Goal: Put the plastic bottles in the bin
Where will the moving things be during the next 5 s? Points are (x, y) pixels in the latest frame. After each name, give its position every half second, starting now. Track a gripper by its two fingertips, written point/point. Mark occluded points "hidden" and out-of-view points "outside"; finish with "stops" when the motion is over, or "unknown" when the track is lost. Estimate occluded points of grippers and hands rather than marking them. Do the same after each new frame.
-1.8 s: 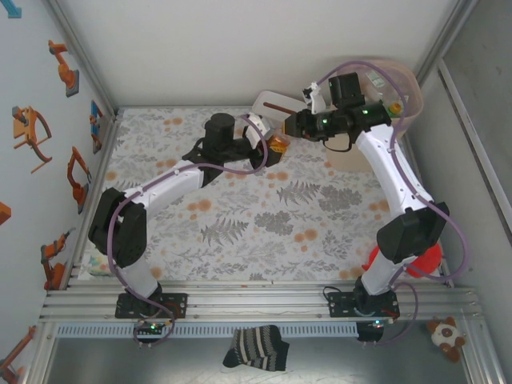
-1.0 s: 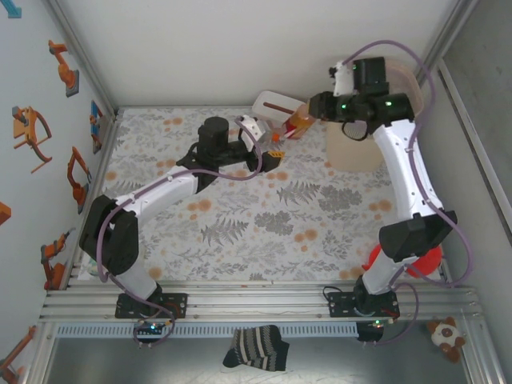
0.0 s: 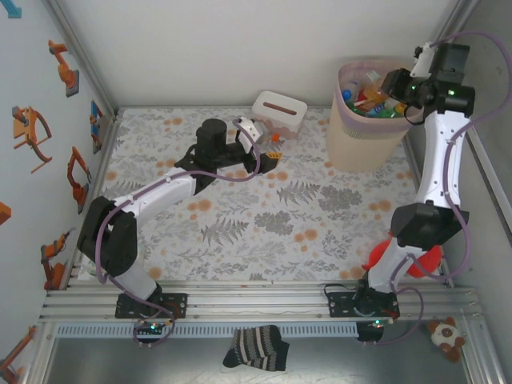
amber drink bottle with red and gold label: (372, 95) (370, 98) (372, 103) (374, 105) stops
robot's left gripper: (271, 137)/(280, 157) (270, 138)/(280, 158) (270, 137)/(281, 157) (270, 137)/(281, 157) (267, 136)/(278, 156) (264, 137)/(276, 156) (250, 133)/(266, 148) (229, 124)/(248, 128) (216, 142)/(235, 143) (217, 153)/(235, 153) (215, 153)/(233, 153)
robot's right gripper: (385, 83)/(392, 86) (379, 90)/(387, 93) (382, 95)/(400, 103) (371, 70)/(377, 74) (347, 71)/(351, 75) (351, 78)/(356, 81) (330, 77)/(335, 80) (296, 113)/(303, 111) (280, 138)/(286, 127) (276, 151)/(282, 138) (273, 142)/(279, 129)

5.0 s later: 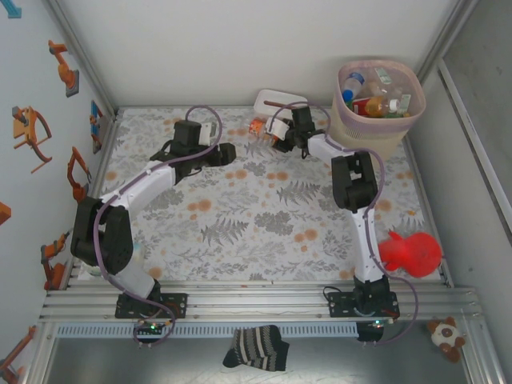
clear bottle with orange label and cap: (262, 130) (260, 130) (260, 121) (275, 85) (326, 63) (368, 68) (410, 73) (410, 85) (410, 90) (407, 92) (401, 90)
robot's left gripper: (216, 153)/(233, 153) (216, 153)/(233, 153) (212, 151)/(230, 151) (207, 145)/(226, 145) (209, 145)/(228, 145) (214, 143)/(232, 143) (217, 144)/(234, 143) (217, 143)/(234, 142) (216, 143)/(232, 142) stops
robot's right gripper: (273, 142)/(279, 129) (272, 141)/(275, 134) (272, 136)/(275, 130) (283, 110)/(289, 105) (338, 88)/(347, 85) (397, 95)/(406, 96) (402, 87)/(410, 90) (398, 95)/(407, 101) (417, 78)/(435, 90) (409, 71)/(424, 82) (400, 72)/(410, 78)

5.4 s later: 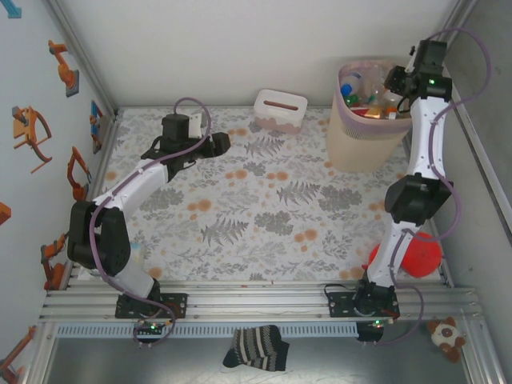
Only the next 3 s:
robot's left gripper: (211, 143)/(228, 142) (205, 141)/(223, 140) (165, 153)/(193, 152) (143, 174)/(172, 174) (139, 184)/(167, 183) (143, 181)/(170, 180) (143, 181)/(170, 180)
robot's right gripper: (392, 80)/(403, 84) (392, 79)/(414, 86) (380, 124)/(406, 130) (353, 180)/(381, 184) (346, 162)/(372, 165) (348, 155)/(375, 157) (342, 186)/(367, 187)

